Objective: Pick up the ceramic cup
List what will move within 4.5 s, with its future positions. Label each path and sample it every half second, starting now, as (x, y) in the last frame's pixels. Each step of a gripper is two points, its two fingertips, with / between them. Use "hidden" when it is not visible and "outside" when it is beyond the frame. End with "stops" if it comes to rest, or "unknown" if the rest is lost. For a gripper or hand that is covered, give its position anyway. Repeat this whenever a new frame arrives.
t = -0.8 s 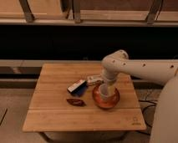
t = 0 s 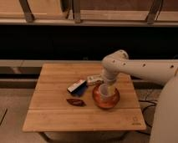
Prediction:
robot's right gripper: (109, 95)/(99, 80) (109, 95)/(99, 80) (109, 95)/(99, 80) (109, 94)/(99, 79) (102, 91)/(91, 76) (99, 91)/(90, 76) (102, 92)/(93, 77) (107, 94)/(97, 80) (102, 93)/(97, 86) (100, 88)/(99, 87)

